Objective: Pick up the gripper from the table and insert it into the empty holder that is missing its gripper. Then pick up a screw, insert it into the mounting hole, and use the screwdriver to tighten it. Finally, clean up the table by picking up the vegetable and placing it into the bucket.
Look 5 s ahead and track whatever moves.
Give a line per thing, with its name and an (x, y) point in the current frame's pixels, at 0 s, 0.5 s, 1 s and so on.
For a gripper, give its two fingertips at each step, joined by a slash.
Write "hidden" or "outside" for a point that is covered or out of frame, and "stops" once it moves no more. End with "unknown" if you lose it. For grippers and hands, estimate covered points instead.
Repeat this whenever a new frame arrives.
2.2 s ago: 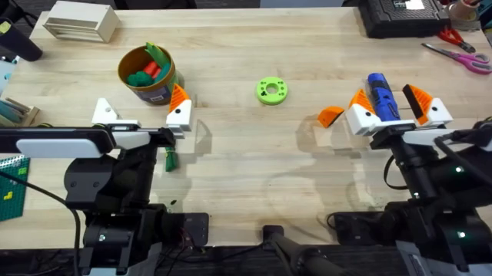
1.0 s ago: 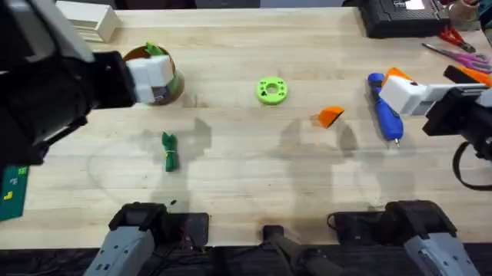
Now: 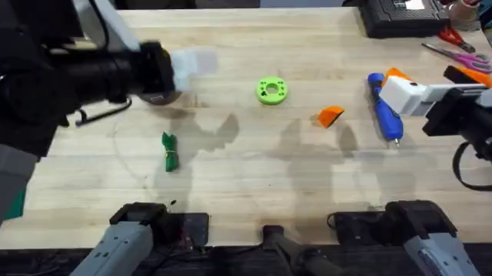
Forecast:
left gripper: (192, 50)/(215, 65) (196, 38)/(225, 51) (138, 6)/(234, 37) (148, 40)/(233, 66) (158, 73)/(233, 96) (164, 89)/(234, 109) (167, 92)/(235, 112) (176, 97)/(240, 121) (199, 105)/(255, 147) stops
right gripper: (393, 68)/(447, 67) (393, 68)/(447, 67) (393, 68)/(447, 67) (393, 68)/(447, 67) (393, 68)/(447, 67) (393, 68)/(447, 67) (393, 68)/(447, 67) (391, 70)/(446, 69) (378, 82)/(427, 80) (342, 110)/(367, 96) (329, 117)/(351, 102)

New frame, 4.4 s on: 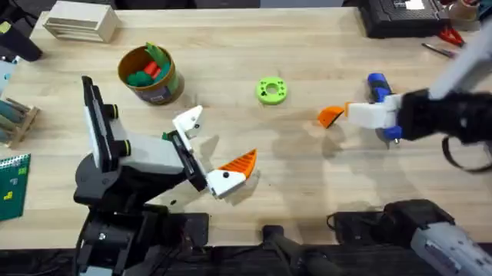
orange gripper fingertip: (331, 117) (331, 117) (331, 117) (329, 118) (327, 117) (338, 74) (302, 81) (253, 101) (221, 114) (214, 115) (206, 116)
left gripper: (201, 106)/(256, 149) (201, 106)/(256, 149) (201, 106)/(256, 149) (201, 106)/(256, 149) (201, 106)/(256, 149) (201, 106)/(256, 149) (201, 106)/(256, 149) (201, 106)/(256, 149) (203, 106)/(255, 148) (210, 107)/(253, 144) (217, 108)/(252, 141)
right gripper: (345, 108)/(371, 95) (332, 115)/(354, 101) (318, 123)/(338, 107) (320, 124)/(333, 113) (326, 119)/(331, 113) (339, 75)/(345, 69) (304, 79)/(310, 79) (257, 96)/(263, 102) (226, 106)/(231, 116) (217, 106)/(224, 117) (209, 106)/(216, 118)

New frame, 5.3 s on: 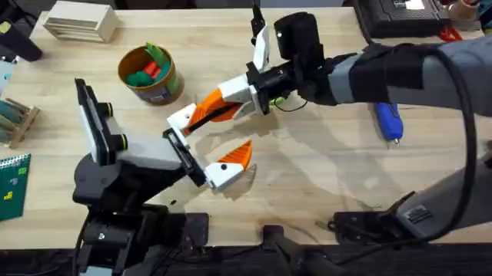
left gripper: (221, 108)/(251, 140) (226, 111)/(253, 144) (229, 113)/(255, 147) stops
right gripper: (204, 106)/(211, 119) (200, 105)/(220, 118) (204, 89)/(223, 105) (232, 60)/(255, 73) (252, 76)/(276, 74) (254, 101)/(271, 91) (258, 98)/(267, 92) (261, 95)/(266, 91) (259, 80)/(264, 78) (247, 72)/(251, 70) (226, 84)/(230, 82)

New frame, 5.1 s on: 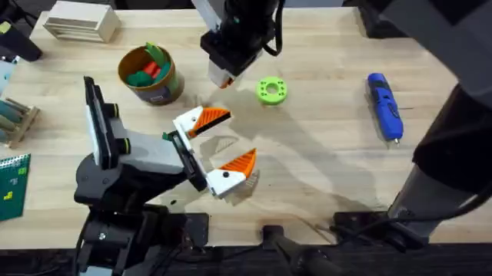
right gripper: (221, 87)/(226, 85) (212, 97)/(217, 95) (202, 107)/(207, 105) (193, 117)/(198, 115) (192, 119)/(197, 116) (192, 120)/(197, 117) (191, 120)/(196, 117) (191, 120)/(196, 117) (192, 120)/(196, 118) (193, 122)/(197, 120) (190, 125)/(214, 99)

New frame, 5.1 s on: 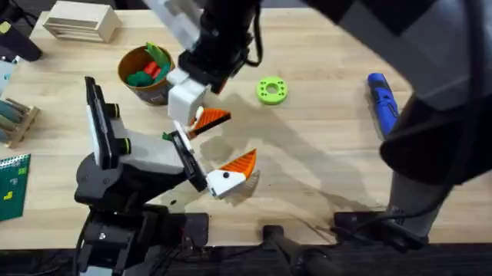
orange gripper fingertip: (209, 120) (209, 120) (209, 120) (220, 133) stops
small black screw: (194, 119) (194, 119) (194, 119) (203, 134) stops
blue electric screwdriver: (386, 108) (386, 108) (386, 108) (386, 108) (386, 108) (386, 108) (386, 108) (384, 108) (404, 89) (397, 50) (296, 39)
left gripper: (231, 115)/(256, 149) (231, 114)/(256, 149) (231, 114)/(256, 149) (240, 127)/(246, 135) stops
right gripper: (190, 125)/(218, 94) (223, 105)/(256, 74) (254, 140)/(281, 108) (311, 148)/(346, 127) (355, 108)/(381, 97) (369, 88)/(396, 82) (365, 92)/(395, 85) (364, 96)/(389, 89) (390, 71)/(409, 66) (394, 22)/(413, 18) (293, 4)/(311, 0)

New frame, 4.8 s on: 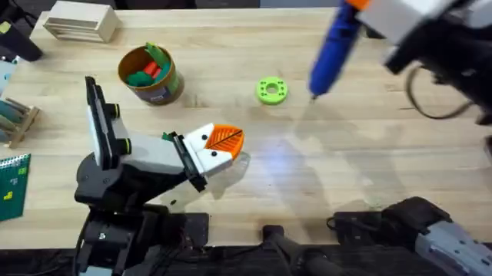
blue electric screwdriver: (341, 37) (230, 43) (197, 54) (190, 61) (188, 63) (193, 54) (197, 45) hidden hidden hidden (358, 84)
right gripper: (347, 2)/(365, 0) (212, 7)/(230, 0) (169, 21)/(187, 3) (161, 38)/(183, 11) (162, 41)/(182, 16) (167, 27)/(186, 9) (172, 13)/(190, 3) (260, 36)/(274, 25) (338, 79)/(350, 62) (329, 99)/(347, 70) (316, 103)/(339, 66)

